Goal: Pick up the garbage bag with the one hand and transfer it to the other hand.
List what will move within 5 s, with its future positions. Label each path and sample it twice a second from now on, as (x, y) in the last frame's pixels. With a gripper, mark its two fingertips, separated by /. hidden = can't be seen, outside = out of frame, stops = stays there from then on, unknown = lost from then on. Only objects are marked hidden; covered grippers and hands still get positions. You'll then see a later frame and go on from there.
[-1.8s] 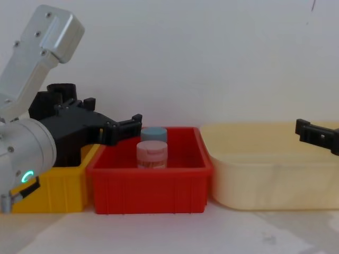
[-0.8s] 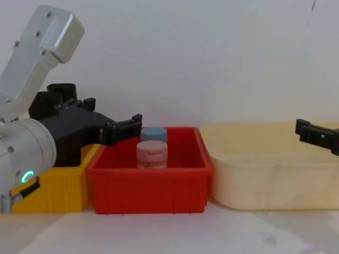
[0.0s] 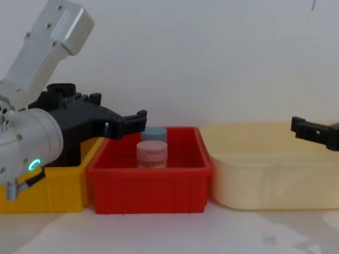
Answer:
left gripper: (143, 121)/(97, 102) (127, 103)/(82, 84) (80, 99)/(48, 84) (33, 96)/(14, 84) (19, 99)/(0, 89) (28, 105)/(1, 97) (39, 108)/(7, 103) (55, 108)/(25, 102) (64, 107)/(36, 100) (73, 105)/(47, 99) (75, 105)/(56, 98)
right gripper: (295, 125)/(338, 119) (275, 108)/(320, 104) (246, 98)/(287, 94) (217, 88)/(253, 84) (200, 89)/(233, 85) (195, 97)/(230, 92) (199, 104)/(240, 97) (207, 108)/(247, 100) (199, 111)/(238, 103) (191, 113)/(229, 105) (171, 117)/(205, 110)

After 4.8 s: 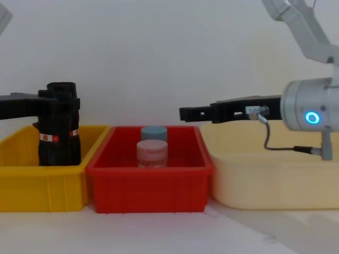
black garbage bag roll: (55, 141) (55, 141) (55, 141) (55, 141) (55, 141) (55, 141) (55, 141) (56, 140) (62, 111) (84, 48) (150, 38)
pink-lidded toothpick jar: (153, 168) (153, 168) (153, 168) (153, 168) (153, 168) (153, 168) (152, 168) (151, 167) (151, 143) (174, 86) (230, 70)
left gripper: (76, 105)/(52, 98) (74, 105)/(62, 98) (74, 105)/(66, 98) (74, 105)/(66, 98) (74, 105)/(66, 98) (74, 105)/(66, 98) (74, 105)/(66, 98) (74, 104)/(67, 98) (81, 74)/(73, 70) (100, 2)/(93, 0) (165, 0)/(160, 0)
right gripper: (182, 114)/(219, 107) (158, 123)/(187, 116) (144, 133)/(173, 124) (138, 142)/(169, 130) (131, 151)/(164, 136) (128, 158)/(161, 142) (131, 158)/(150, 147) (133, 157)/(142, 150) (133, 133)/(141, 127) (154, 76)/(162, 71) (210, 59)/(218, 56)

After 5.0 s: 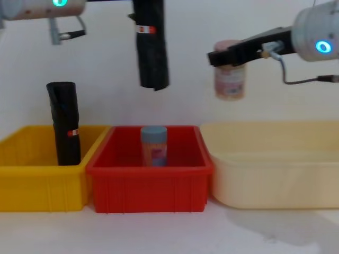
black garbage bag roll: (150, 38) (204, 42) (235, 45) (242, 45) stops
pink-lidded toothpick jar: (230, 70) (294, 130) (331, 158) (335, 161) (332, 160) stops
left gripper: (165, 0)/(160, 0) (223, 0)/(219, 0) (256, 0)/(253, 0) (263, 0)/(260, 0) stops
right gripper: (210, 59)/(218, 56) (269, 76)/(286, 72) (305, 90)/(327, 84) (293, 83)/(318, 77) (257, 63)/(291, 56) (224, 37)/(256, 31) (210, 26)/(239, 22) (216, 31)/(244, 25) (224, 37)/(252, 30) (230, 43)/(255, 36) (228, 45)/(249, 38)

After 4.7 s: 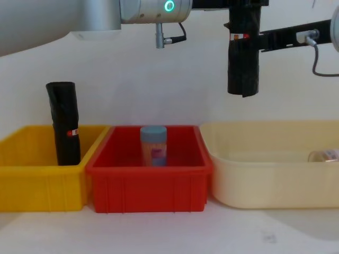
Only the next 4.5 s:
black garbage bag roll: (244, 45) (244, 45) (244, 45) (246, 45) (247, 44) (248, 44) (263, 44) (291, 47) (296, 98) (291, 131)
left gripper: (266, 0)/(262, 0) (266, 0)/(262, 0) (266, 0)/(262, 0) (266, 0)/(262, 0) (266, 0)/(262, 0) (270, 0)/(259, 0) (276, 0)/(251, 0) (278, 0)/(248, 0) stops
right gripper: (231, 46)/(255, 39) (226, 45)/(246, 37) (222, 43)/(237, 36) (225, 41)/(233, 37) (227, 41)/(231, 38) (228, 41)/(233, 38) (244, 41)/(249, 39) (272, 45)/(278, 41) (285, 48)/(299, 43) (288, 50)/(307, 44)

